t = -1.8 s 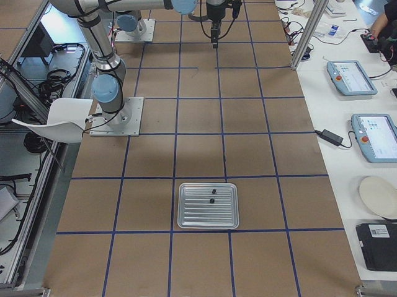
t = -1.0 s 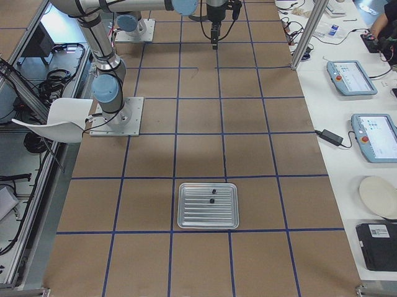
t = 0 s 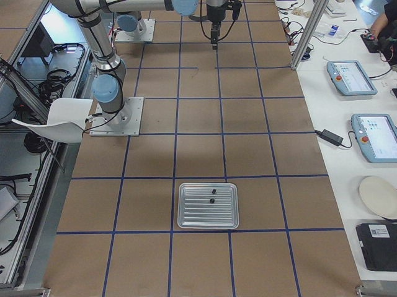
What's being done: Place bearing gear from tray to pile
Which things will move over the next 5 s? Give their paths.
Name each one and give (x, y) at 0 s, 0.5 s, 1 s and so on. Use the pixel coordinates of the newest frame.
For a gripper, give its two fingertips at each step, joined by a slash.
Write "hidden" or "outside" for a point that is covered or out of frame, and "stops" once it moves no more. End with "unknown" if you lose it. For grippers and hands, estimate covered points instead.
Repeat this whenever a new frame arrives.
robot's right gripper: (218, 37)/(215, 49) (217, 39)/(215, 52) (217, 72)/(217, 87) (210, 128)/(213, 148) (209, 176)/(222, 193) (208, 187)/(222, 202) (205, 184)/(217, 198) (206, 186)/(218, 197) (210, 189)/(218, 197) (215, 190)/(217, 192) (219, 168)/(221, 171)

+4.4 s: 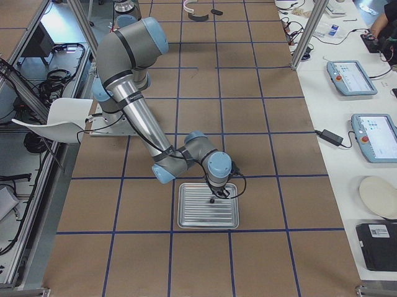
small black bearing gear: hidden hidden (225, 111) (222, 93) (218, 72) (216, 58) (215, 62) hidden hidden hidden (215, 63)
robot's left gripper: outside outside outside outside outside outside outside outside (217, 14)/(217, 22) (215, 40)/(216, 49) (215, 52)/(216, 61)
robot's right gripper: (214, 190)/(217, 193) (219, 176)/(221, 178) (224, 121)/(226, 123) (220, 76)/(221, 78) (219, 57)/(219, 58) (215, 54)/(215, 57) (217, 50)/(218, 61) (226, 63)/(229, 76) (222, 104)/(231, 119) (216, 153)/(228, 168) (211, 181)/(224, 196)

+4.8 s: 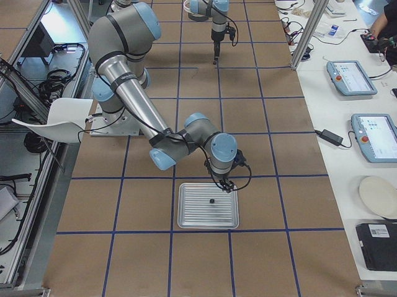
small black bearing gear: (215, 62) (215, 64) (214, 64) (216, 56) (221, 41) hidden hidden hidden hidden hidden hidden
small black bearing gear: (212, 201) (212, 201) hidden hidden hidden hidden hidden (225, 156) (225, 115) (225, 75) (223, 60)
robot's left gripper: (215, 49)/(216, 58) (215, 55)/(215, 64) (213, 59)/(213, 64) (215, 59)/(215, 62) (220, 46)/(220, 48) (221, 19)/(220, 21) (218, 3)/(217, 5) (216, 1)/(215, 3) (214, 2)/(213, 4) outside/(213, 3) (220, 0)/(217, 7)
robot's right gripper: (212, 173)/(225, 189) (207, 189)/(220, 204) (205, 192)/(218, 207) (207, 195)/(217, 208) (209, 200)/(213, 204) (210, 199)/(213, 203) (215, 188)/(219, 192) (225, 148)/(229, 152) (230, 96)/(232, 100) (226, 65)/(227, 68) (219, 54)/(220, 57)

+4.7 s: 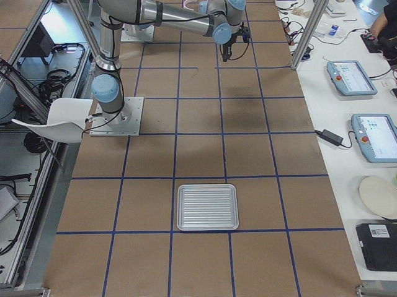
robot's left gripper: outside/(214, 3) (220, 2)/(218, 9) (221, 9)/(219, 16) (221, 24)/(221, 32) (218, 39)/(221, 48) (216, 49)/(219, 58) (217, 53)/(219, 59) (218, 55)/(219, 58) (221, 41)/(221, 43) (215, 18)/(215, 20) (206, 3)/(205, 5)
robot's right gripper: (224, 58)/(224, 61) (218, 54)/(218, 56) (224, 52)/(225, 61) (228, 56)/(230, 69) (221, 49)/(223, 62) (214, 31)/(214, 44) (209, 28)/(210, 40) (208, 29)/(210, 42) (210, 34)/(211, 46) (211, 37)/(213, 49) (211, 39)/(213, 51)

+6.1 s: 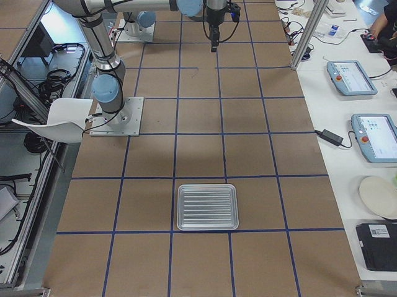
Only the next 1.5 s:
robot's left gripper: (206, 0)/(204, 5) outside outside outside

